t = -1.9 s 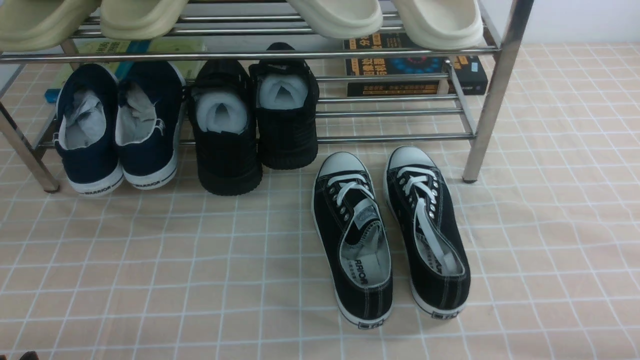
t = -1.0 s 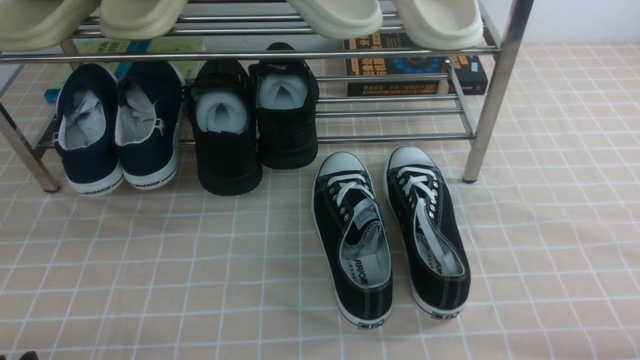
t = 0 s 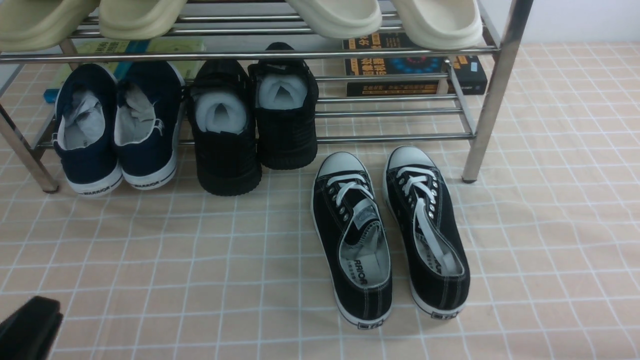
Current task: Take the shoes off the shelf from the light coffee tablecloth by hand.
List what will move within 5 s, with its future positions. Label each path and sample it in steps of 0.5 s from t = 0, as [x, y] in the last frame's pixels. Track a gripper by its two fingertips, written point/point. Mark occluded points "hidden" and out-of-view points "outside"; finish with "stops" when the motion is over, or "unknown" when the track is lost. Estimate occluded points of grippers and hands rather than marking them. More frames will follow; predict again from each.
navy slip-on shoe: [88, 129] [88, 129] [88, 129] [88, 129] [89, 130] [82, 133] [17, 189] [32, 247] [44, 256] [50, 271] [50, 273]
robot's left gripper: [44, 318]/[41, 308] [23, 264]/[23, 263] outside [12, 138]/[15, 136] [43, 152]/[76, 132] [60, 167]/[63, 166] outside outside outside outside [24, 221]/[24, 221]

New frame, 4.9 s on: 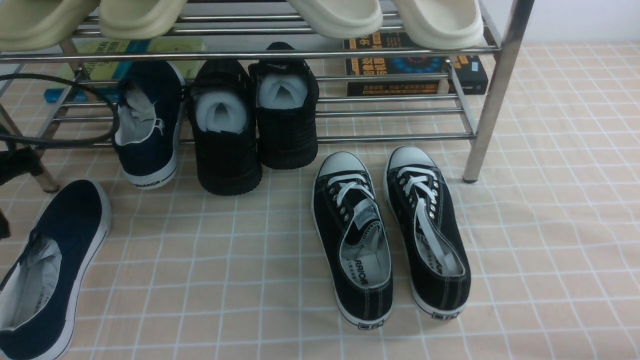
navy slip-on shoe: [149, 123] [149, 123] [149, 123] [148, 123] [135, 124] [100, 174] [102, 217] [117, 225] [136, 234] [143, 242] [140, 249]
robot's left gripper: outside [85, 182]/[107, 170] [96, 157]/[131, 140] [98, 142]/[129, 128] [114, 154]/[116, 154] [39, 170]/[42, 169] [61, 249]/[64, 248] [77, 259]/[80, 258] [112, 252]/[121, 250] [110, 254]/[113, 253] [92, 268]/[105, 266]

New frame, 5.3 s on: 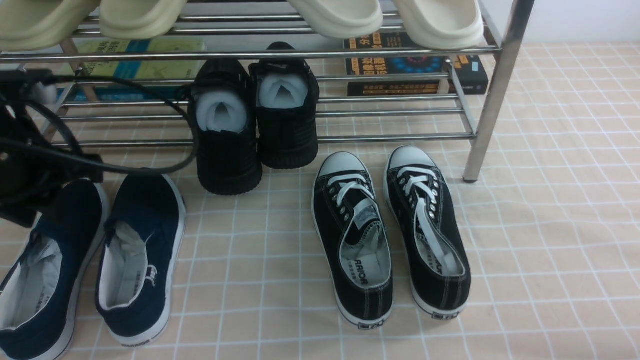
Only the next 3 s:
robot's left gripper: [34, 217]/[61, 215] outside outside outside outside outside outside

